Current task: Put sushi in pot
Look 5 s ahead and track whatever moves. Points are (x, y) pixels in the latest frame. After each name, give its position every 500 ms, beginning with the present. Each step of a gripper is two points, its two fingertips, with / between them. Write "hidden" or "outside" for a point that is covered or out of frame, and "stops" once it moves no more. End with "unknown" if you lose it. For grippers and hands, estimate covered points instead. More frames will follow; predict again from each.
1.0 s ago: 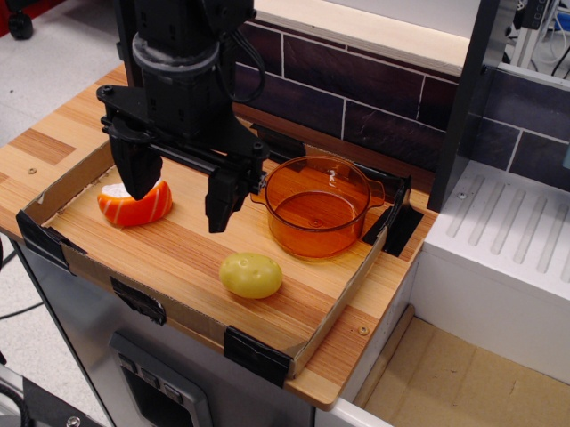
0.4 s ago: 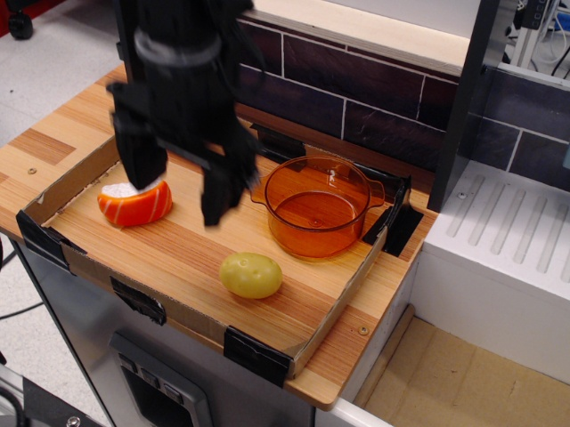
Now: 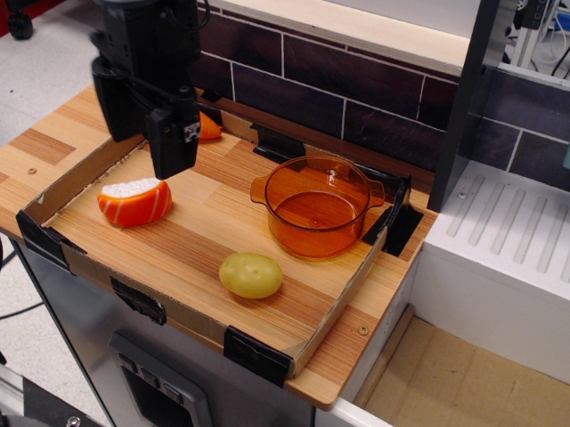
orange and white salmon sushi: (134, 202) (134, 202) (134, 202) (134, 202) (134, 201) (192, 147) (311, 132) (328, 164) (312, 183) (310, 208) (308, 204)
black robot gripper: (122, 140)/(169, 176) (131, 142)/(144, 180) (129, 160)/(132, 200) (130, 184)/(132, 223) (132, 197)/(135, 228) (186, 149)/(199, 177) (302, 132)/(323, 157) (312, 167)/(335, 193) (296, 185)/(318, 212) (284, 144)/(316, 179) (273, 89)/(310, 123)

